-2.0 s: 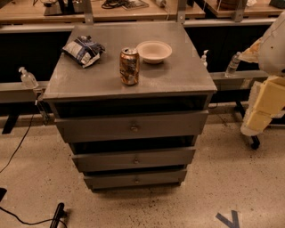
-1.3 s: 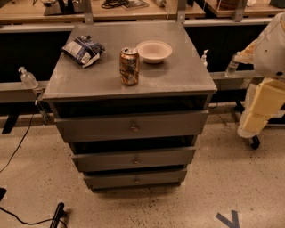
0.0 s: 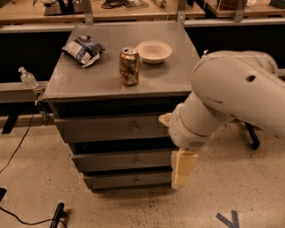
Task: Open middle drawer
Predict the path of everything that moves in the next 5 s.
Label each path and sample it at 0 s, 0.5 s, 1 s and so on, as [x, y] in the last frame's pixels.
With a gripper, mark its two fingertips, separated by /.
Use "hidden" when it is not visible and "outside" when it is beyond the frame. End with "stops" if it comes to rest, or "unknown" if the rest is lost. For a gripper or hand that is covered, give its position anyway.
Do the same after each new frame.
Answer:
robot gripper: [159, 118]/[176, 187] [153, 140]/[167, 200] [151, 144]/[157, 201] [150, 143]/[151, 198] [149, 147]/[150, 200] [148, 150]/[148, 200] [148, 149]/[142, 195] [150, 146]/[141, 189] [155, 143]/[144, 183] [157, 141]/[149, 178] [153, 142]/[148, 172]

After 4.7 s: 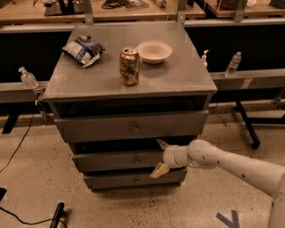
gray wooden drawer with knob: [134, 154] [134, 154] [134, 155] [134, 157] [134, 157] [134, 160] [134, 162] stops
robot gripper: [157, 140]/[151, 177] [151, 144]/[147, 169] [145, 147]/[144, 162] [145, 151]/[144, 161] [145, 152]/[144, 162] [142, 157]/[143, 177] [139, 161]/[142, 191] [138, 165]/[149, 209] [139, 168]/[151, 214] [144, 161]/[152, 206] [145, 157]/[152, 199]

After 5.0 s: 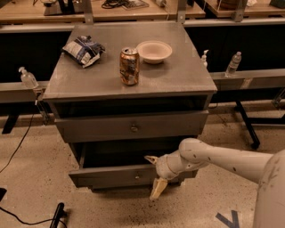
gray wooden drawer with knob: [134, 163] [134, 164] [134, 166] [135, 167] [135, 169] stops
robot gripper: [145, 157]/[152, 199] [143, 163]/[150, 198] [142, 169]/[147, 197] [142, 171]/[148, 200] [144, 174]/[150, 205] [147, 181]/[152, 210] [150, 185]/[156, 215] [151, 181]/[156, 212] [147, 174]/[152, 204] [145, 171]/[149, 200] [146, 175]/[150, 208]

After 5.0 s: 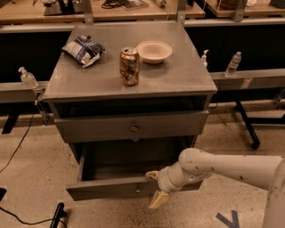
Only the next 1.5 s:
robot gripper: [146, 175]/[150, 208] [147, 178]/[152, 212] [148, 181]/[153, 217] [149, 183]/[155, 220]

